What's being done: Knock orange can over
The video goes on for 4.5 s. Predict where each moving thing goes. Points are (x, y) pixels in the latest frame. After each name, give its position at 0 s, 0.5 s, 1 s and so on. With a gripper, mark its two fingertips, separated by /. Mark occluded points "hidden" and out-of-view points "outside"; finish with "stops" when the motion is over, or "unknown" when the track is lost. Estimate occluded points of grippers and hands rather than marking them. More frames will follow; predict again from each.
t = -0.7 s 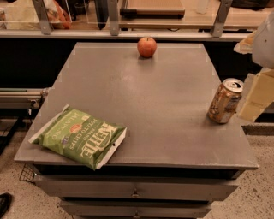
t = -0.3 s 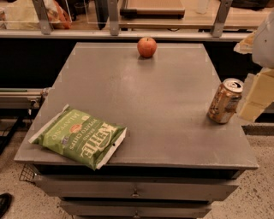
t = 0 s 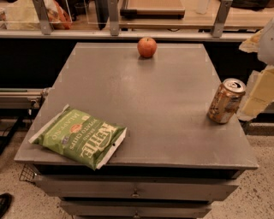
orange can: (226, 101) (226, 101) (226, 101) (226, 101) (226, 101) (210, 101) (179, 113) (168, 119) (164, 122) (165, 123)
robot gripper: (240, 117)/(240, 47) (250, 113)/(256, 52) (248, 116)/(257, 62) (240, 123)/(252, 74) (223, 126)/(237, 82) (192, 118)/(215, 81) (158, 109)/(190, 74) (137, 108)/(170, 72) (147, 106)/(176, 69) (164, 104)/(189, 67)

